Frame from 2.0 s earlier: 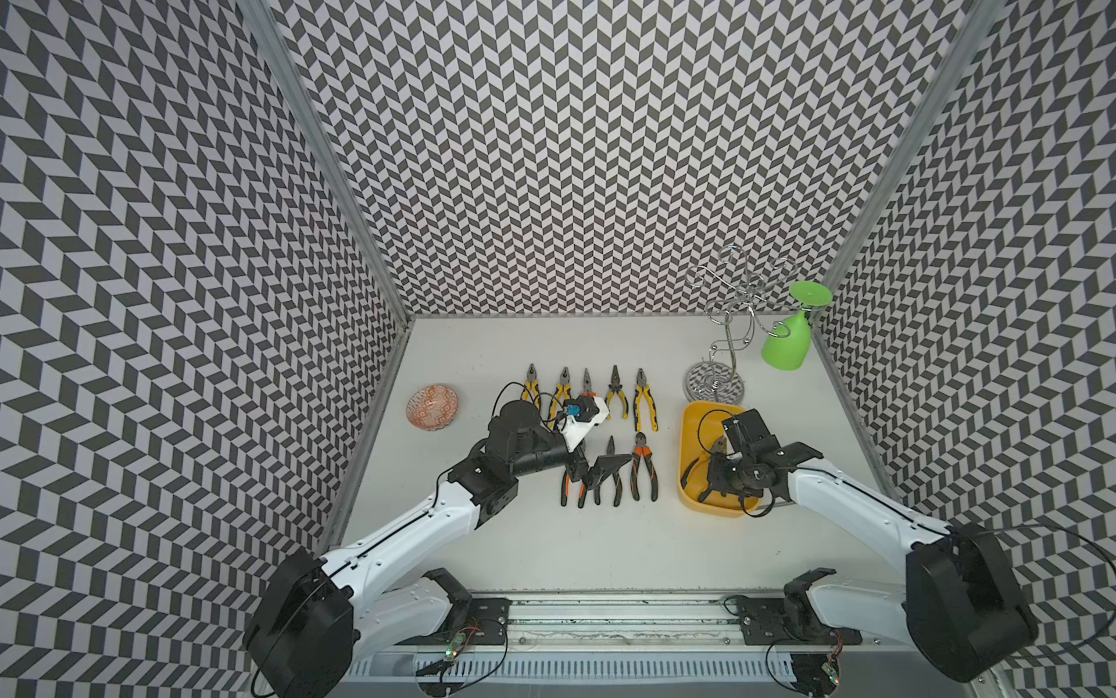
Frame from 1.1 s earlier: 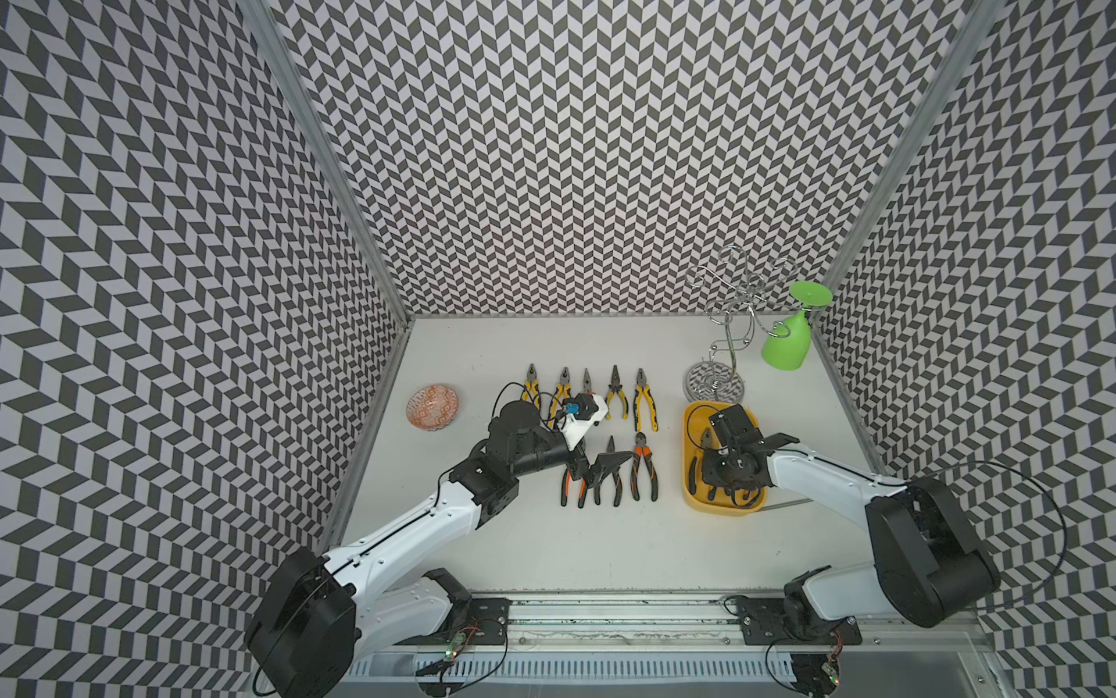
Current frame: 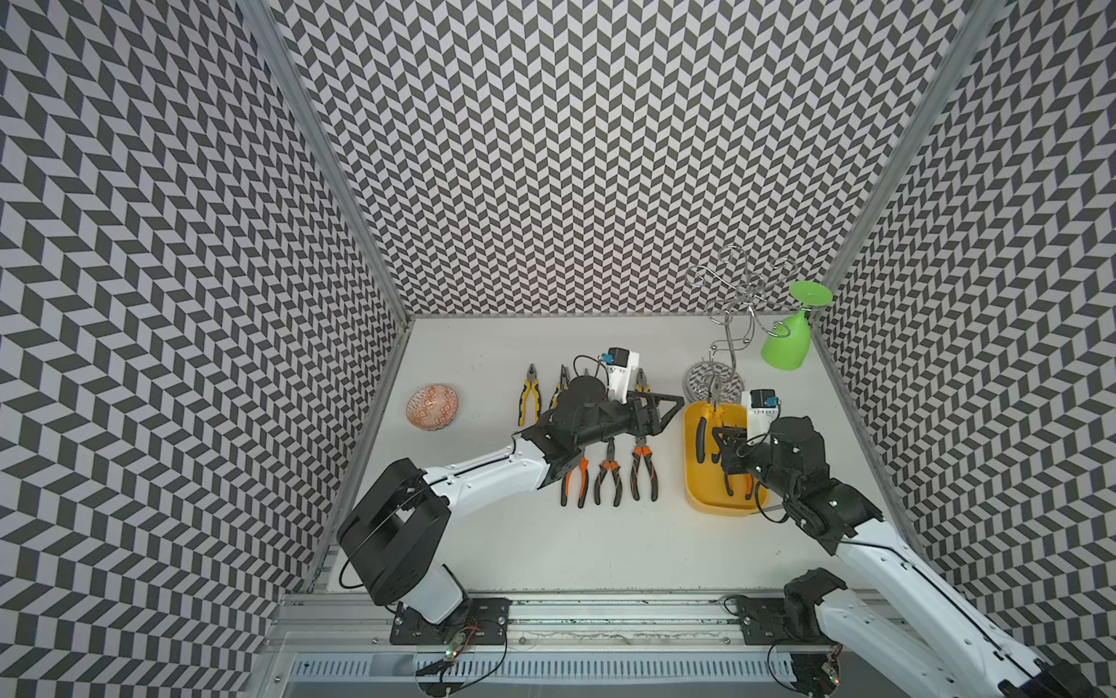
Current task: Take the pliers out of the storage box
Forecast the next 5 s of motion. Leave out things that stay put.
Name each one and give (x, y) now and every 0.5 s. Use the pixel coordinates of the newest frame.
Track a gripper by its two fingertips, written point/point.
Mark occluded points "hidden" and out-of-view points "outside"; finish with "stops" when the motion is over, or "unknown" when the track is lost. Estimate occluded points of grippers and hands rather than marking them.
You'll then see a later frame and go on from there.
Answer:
yellow and black combination pliers: (713, 429) (711, 428) (711, 428) (711, 429) (670, 424) (603, 439) (557, 449) (544, 437) (540, 461) (542, 473) (541, 475)
robot's left gripper: (660, 398)/(683, 401) (700, 402)/(718, 403) (708, 410)/(720, 411) (710, 412)/(716, 412) (676, 416)/(682, 417) (608, 428)/(612, 431) (555, 444)/(560, 445) (542, 429)/(548, 429) (539, 459)/(545, 459) (545, 468)/(552, 466) (540, 470)/(556, 466)
robot's right gripper: (714, 430)/(720, 430) (711, 428)/(716, 428) (710, 427)/(716, 426) (711, 428)/(718, 427) (697, 434)/(727, 419) (654, 475)/(677, 434) (641, 480)/(663, 436) (645, 472)/(671, 429) (648, 469)/(675, 427) (648, 468)/(677, 427) (653, 459)/(685, 422)

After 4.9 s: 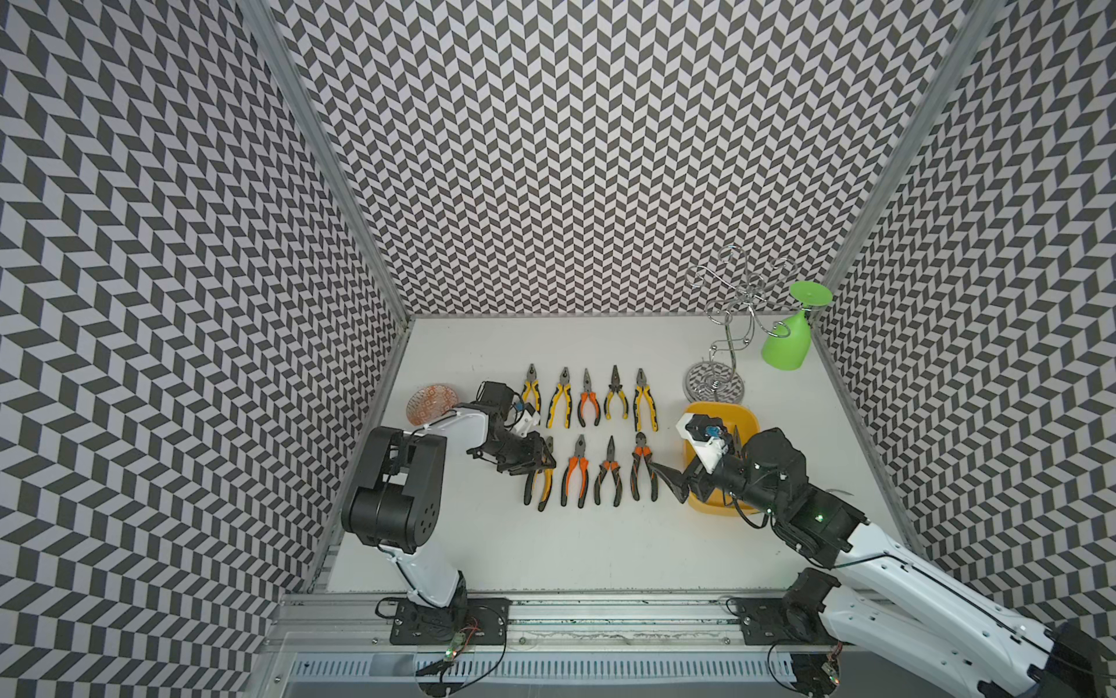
orange and black long-nose pliers: (738, 466) (738, 466) (738, 466) (738, 466) (737, 465) (734, 453) (708, 423) (699, 403) (697, 398) (697, 398) (653, 398)
robot's left gripper: (541, 471)/(554, 467) (531, 467)/(564, 458) (550, 428)/(582, 438) (555, 399)/(587, 420) (554, 398)/(586, 419) (553, 396)/(586, 413) (604, 396)/(635, 407) (667, 378)/(688, 385) (687, 379)/(696, 382) (695, 381)/(698, 382) (659, 382)/(663, 384)
robot's right gripper: (650, 463)/(681, 424) (679, 424)/(720, 407) (713, 431)/(748, 435) (721, 462)/(740, 466) (722, 473)/(728, 475) (724, 460)/(730, 462) (697, 441)/(702, 441) (684, 424)/(689, 423) (682, 421)/(687, 420) (683, 422)/(688, 420) (663, 432)/(693, 412)

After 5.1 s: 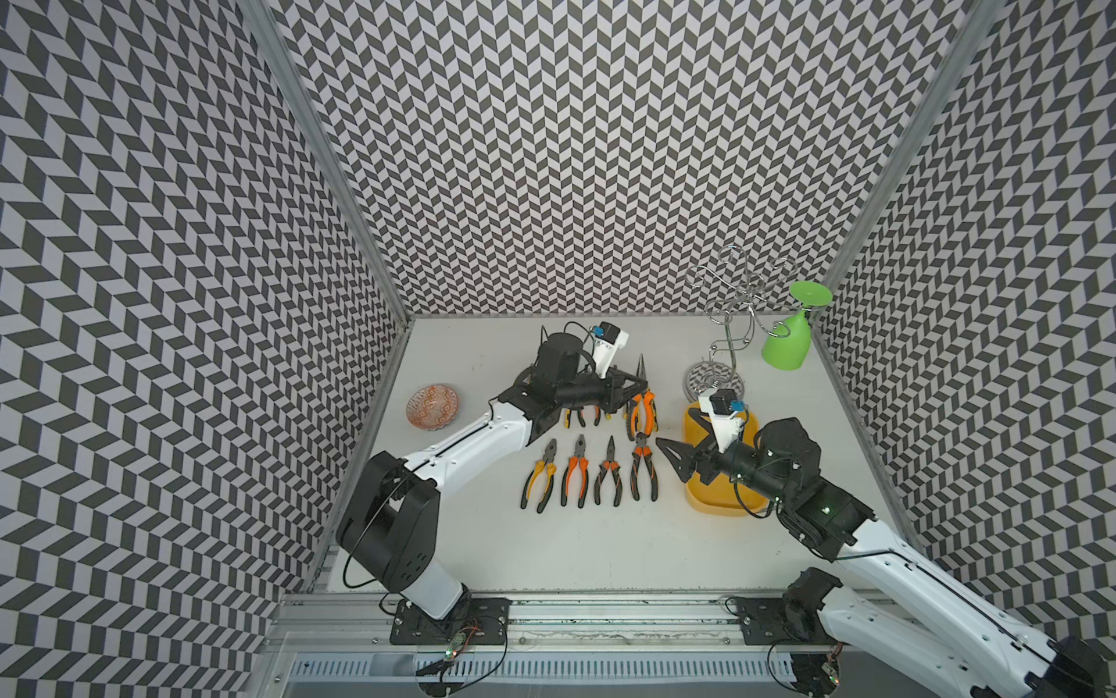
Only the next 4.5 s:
orange and black long-nose pliers: (642, 398) (566, 429) (504, 459) (505, 470) (502, 480) stops
robot's left gripper: (643, 383)/(646, 384) (557, 416)/(560, 417) (512, 440)/(516, 440) (516, 459)/(520, 458) (510, 462)/(521, 461) (499, 426)/(525, 430) (473, 403)/(514, 413) (452, 424)/(496, 428) (460, 402)/(501, 407) (461, 400)/(502, 405)
robot's right gripper: (656, 440)/(687, 413) (633, 463)/(658, 425) (629, 458)/(654, 420) (628, 457)/(654, 419) (630, 451)/(658, 415) (665, 415)/(706, 393) (738, 399)/(789, 403) (766, 407)/(815, 420) (757, 405)/(805, 415) (754, 404)/(800, 414)

